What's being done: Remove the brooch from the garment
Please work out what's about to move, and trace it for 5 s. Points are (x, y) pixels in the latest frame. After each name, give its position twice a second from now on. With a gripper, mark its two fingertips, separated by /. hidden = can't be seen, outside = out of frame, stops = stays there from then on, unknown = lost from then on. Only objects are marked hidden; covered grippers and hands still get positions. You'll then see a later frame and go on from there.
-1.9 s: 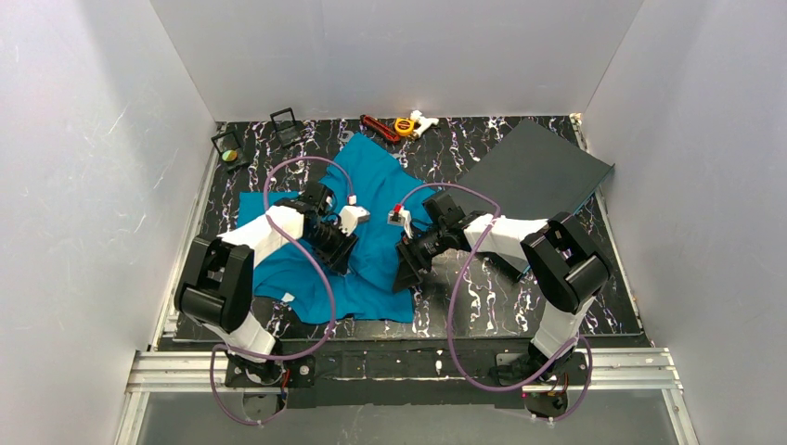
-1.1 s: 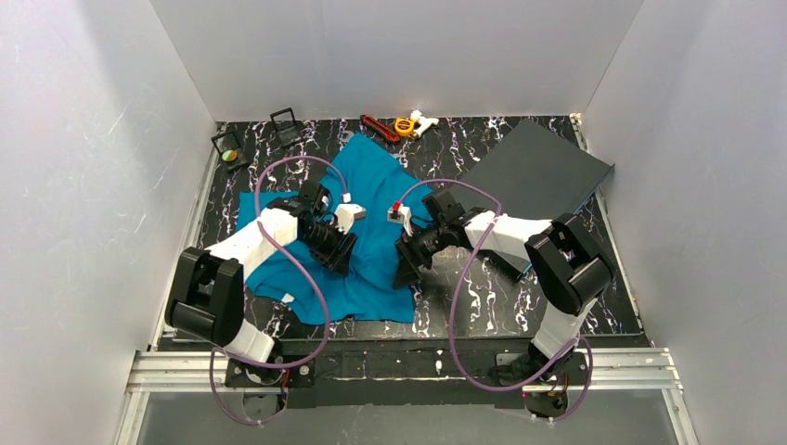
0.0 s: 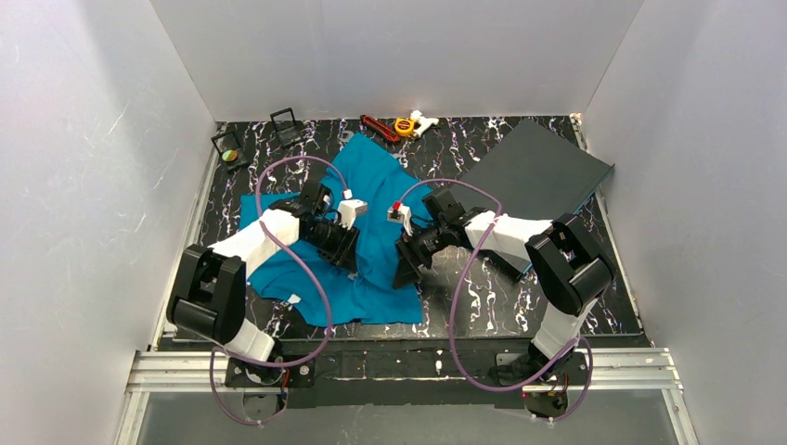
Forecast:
robot's left gripper: (353, 267)/(357, 270) (361, 276)/(365, 279) (343, 270)/(354, 275) (342, 272)/(350, 275) (336, 266)/(343, 267) (342, 268)/(346, 269) (336, 264)/(345, 269) (345, 262)/(358, 274) (346, 270)/(354, 285) (356, 279)/(354, 289) (343, 263)/(343, 279)
robot's right gripper: (392, 287)/(397, 274) (392, 287)/(397, 274) (391, 286)/(396, 274) (384, 284)/(389, 273) (360, 285)/(370, 271) (357, 271)/(359, 268) (364, 275)/(364, 275) (366, 278)/(366, 278) (367, 278)/(367, 278) stops

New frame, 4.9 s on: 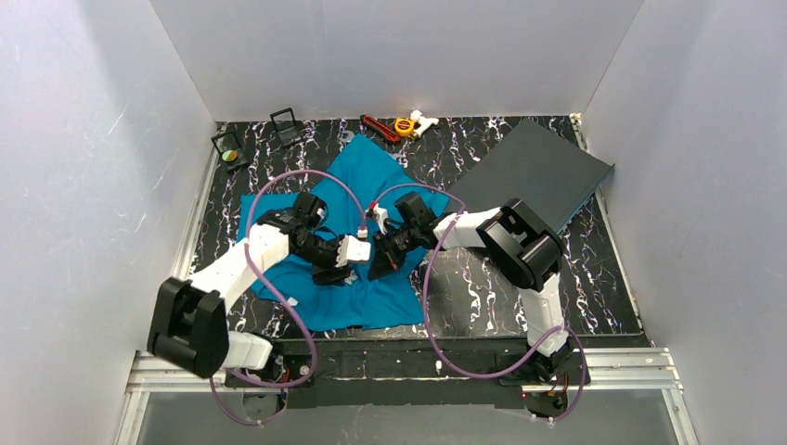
small sparkly brooch: (352, 279) (352, 278) hidden (350, 280) hidden (350, 284) (350, 285) (351, 289) (354, 294) stops
robot's left gripper: (350, 268)/(347, 283) (338, 269)/(345, 280) (350, 274)/(361, 285) (353, 267)/(363, 276) (350, 265)/(353, 268) (350, 274)/(350, 274) (350, 277)/(351, 278) (355, 285)/(355, 285) (358, 289)/(358, 289) stops
robot's right gripper: (371, 278)/(371, 278) (377, 280)/(377, 280) (379, 280)/(379, 280) (381, 281)/(381, 281) (381, 281)/(381, 281) (382, 282)/(383, 282) (384, 283)/(384, 283) (387, 283)/(388, 282) (384, 278)/(394, 268) (365, 287)/(374, 278) (365, 291)/(371, 284)

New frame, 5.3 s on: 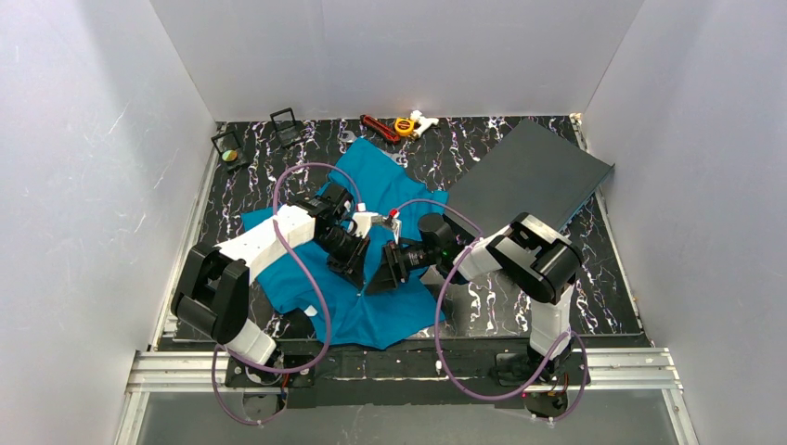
small sparkly brooch: (360, 293) (362, 290) (361, 287) (360, 285) (362, 283) (363, 285) (362, 285) (361, 283) (360, 276) (365, 259) (376, 240)
robot's left gripper: (363, 287)/(363, 287) (365, 283)/(365, 283) (363, 282)/(363, 282) (359, 280)/(362, 281) (361, 280)/(361, 280) (362, 282)/(362, 282) (361, 282)/(361, 282) (359, 281)/(359, 281) (356, 276)/(356, 276) (356, 257)/(356, 257) (365, 244)/(365, 244)
robot's right gripper: (365, 292)/(370, 285) (363, 291)/(368, 286) (365, 290)/(366, 289) (366, 289)/(366, 288) (366, 290)/(368, 288) (364, 288)/(368, 285) (363, 287)/(365, 286) (365, 290)/(368, 287) (370, 296)/(374, 293) (372, 297)/(377, 290) (388, 257)/(395, 243)

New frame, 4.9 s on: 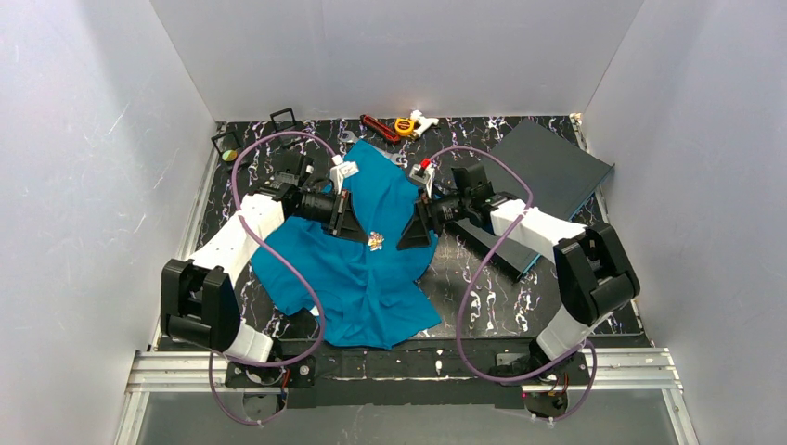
small sparkly brooch: (375, 241) (380, 239) (380, 240) (381, 241) (381, 243) (381, 247) (382, 246) (382, 245) (381, 245) (382, 248) (385, 227)
robot's left gripper: (369, 240)/(369, 240) (373, 238)/(373, 238) (374, 239)/(374, 239) (375, 240)/(375, 240) (372, 236)/(378, 240) (375, 240)/(380, 243) (379, 241)/(381, 243) (380, 243)/(381, 244) (378, 245)/(379, 246) (372, 237)/(377, 242) (358, 220)/(376, 222)
robot's right gripper: (395, 247)/(400, 235) (392, 235)/(392, 229) (386, 241)/(387, 236) (385, 241)/(385, 240) (385, 242)/(385, 242) (385, 246)/(385, 246) (384, 244)/(384, 244) (384, 244)/(384, 244) (385, 246)/(385, 246) (386, 249)/(386, 249) (392, 212)/(392, 212)

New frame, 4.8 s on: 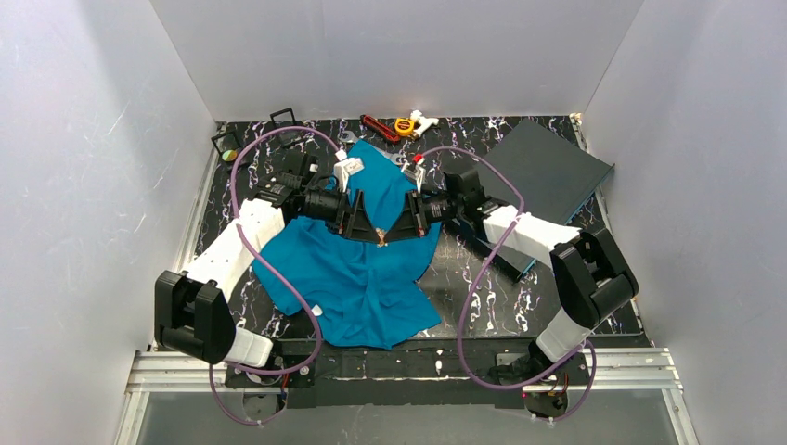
small sparkly brooch: (381, 237) (391, 211) (394, 194) (393, 199) (389, 210) (385, 211) (385, 213) (383, 213) (357, 181) (316, 137) (296, 135)
robot's left gripper: (368, 233)/(379, 240) (362, 212)/(378, 211) (360, 195)/(372, 192) (359, 190)/(368, 183) (357, 189)/(358, 184) (377, 217)/(377, 214) (379, 218)/(380, 217) (377, 215)/(377, 215) (371, 212)/(371, 212) (340, 165)/(340, 165) (299, 127)/(299, 127)
robot's right gripper: (384, 238)/(384, 238) (396, 200)/(396, 200) (399, 195)/(399, 195) (397, 178)/(397, 178) (404, 191)/(404, 191) (392, 209)/(392, 209) (388, 210)/(388, 210) (388, 213)/(388, 213) (393, 228)/(390, 200) (415, 220)/(415, 185) (461, 216)/(474, 185)

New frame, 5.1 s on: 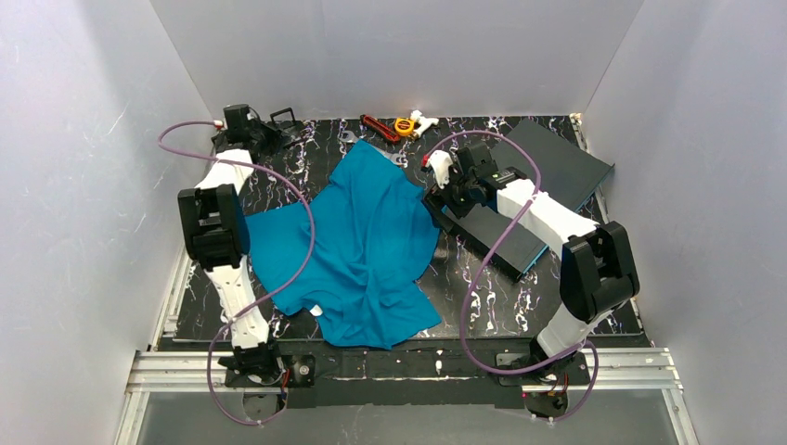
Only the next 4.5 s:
robot's left gripper: (288, 135)/(288, 135) (289, 131)/(289, 131) (289, 127)/(289, 127) (288, 134)/(290, 127) (285, 135)/(289, 126) (281, 143)/(290, 134) (259, 177)/(272, 180) (254, 219)/(264, 223) (251, 224)/(259, 228) (223, 205)/(227, 207)
robot's right gripper: (433, 224)/(453, 201) (429, 217)/(451, 198) (427, 217)/(449, 200) (427, 216)/(448, 198) (426, 216)/(447, 199) (423, 218)/(443, 201) (408, 246)/(424, 223) (405, 285)/(415, 260) (409, 281)/(419, 256) (413, 279)/(425, 255)

